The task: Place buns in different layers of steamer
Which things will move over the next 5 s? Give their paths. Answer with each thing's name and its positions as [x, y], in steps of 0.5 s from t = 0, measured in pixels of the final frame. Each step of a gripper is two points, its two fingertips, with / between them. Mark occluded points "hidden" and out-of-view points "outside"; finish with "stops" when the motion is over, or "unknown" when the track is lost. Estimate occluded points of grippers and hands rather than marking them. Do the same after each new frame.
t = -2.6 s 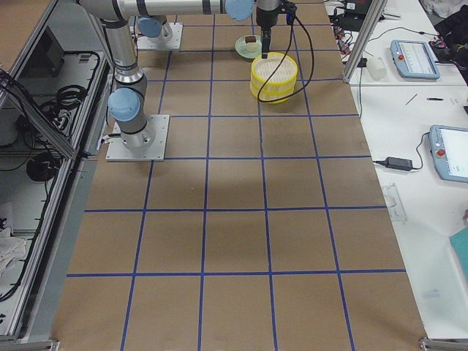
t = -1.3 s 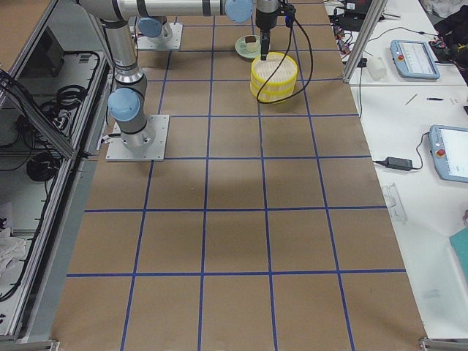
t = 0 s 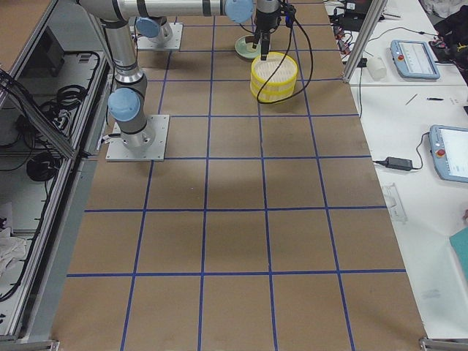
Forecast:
pale bun: [252, 47] [252, 47] [254, 43] [256, 40] hidden hidden hidden hidden [254, 4] [254, 4] hidden
robot's left gripper: [256, 39]/[254, 47] [255, 42]/[253, 50] [254, 46]/[254, 49] [258, 42]/[258, 43] [263, 29]/[262, 30] [261, 11]/[261, 12] [258, 3]/[257, 4] stops
robot's right gripper: [264, 45]/[264, 60] [264, 45]/[263, 60] [264, 46]/[263, 60] [263, 45]/[263, 60] [264, 46]/[263, 60] [264, 46]/[263, 60] [268, 50]/[268, 65] [279, 67]/[279, 82] [277, 77]/[276, 91] [275, 83]/[275, 90] [276, 84]/[276, 85]

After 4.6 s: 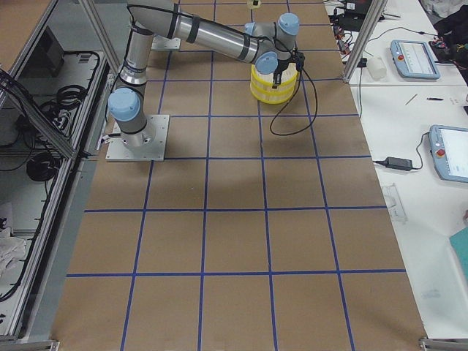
yellow steamer layer: [274, 72] [274, 75] [274, 78] [275, 88] [275, 96] [274, 96] [274, 91] [276, 81] [278, 70] stops
robot's left gripper: [256, 4]/[256, 5] [256, 5]/[256, 6] [264, 13]/[264, 14] [268, 41]/[268, 41] [274, 61]/[274, 61] [276, 69]/[276, 70] [278, 63]/[279, 66] [275, 47]/[276, 55] [271, 23]/[273, 33] [263, 18]/[263, 28] [255, 27]/[254, 37]
robot's right gripper: [275, 85]/[275, 88] [275, 82]/[275, 83] [276, 90]/[276, 91] [279, 110]/[279, 111] [278, 113]/[278, 115] [278, 113]/[278, 115] [277, 112]/[277, 114] [276, 104]/[277, 105] [278, 88]/[278, 90] [277, 81]/[277, 83] [276, 83]/[276, 84]

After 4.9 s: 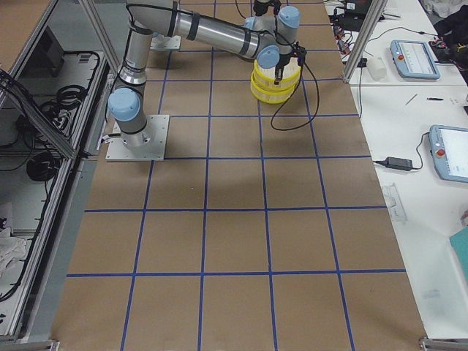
brown bun: hidden hidden hidden hidden hidden hidden hidden hidden [277, 42] [278, 58] [279, 74]
robot's left gripper: [256, 25]/[255, 35] [254, 30]/[253, 40] [252, 31]/[252, 41] [252, 34]/[252, 43] [252, 37]/[252, 45] [253, 39]/[253, 43] [264, 32]/[265, 34] [276, 29]/[277, 30] [280, 42]/[281, 42] [278, 53]/[280, 54] [277, 51]/[281, 53]
robot's right gripper: [277, 82]/[277, 84] [276, 84]/[276, 85] [275, 85]/[275, 86] [274, 86]/[274, 87] [273, 84]/[273, 87] [275, 68]/[275, 80] [259, 43]/[261, 57] [254, 40]/[256, 54] stops

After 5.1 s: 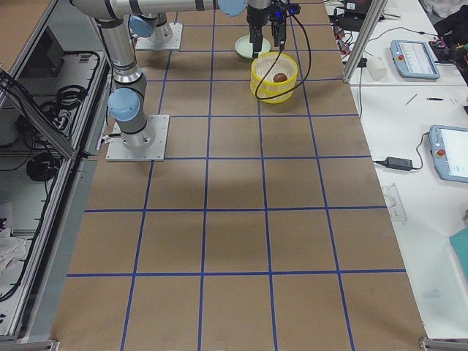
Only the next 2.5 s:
robot's left gripper: [277, 48]/[282, 50] [274, 25]/[277, 34] outside/[266, 5] outside/[251, 5] outside/[247, 6] outside/[246, 4]

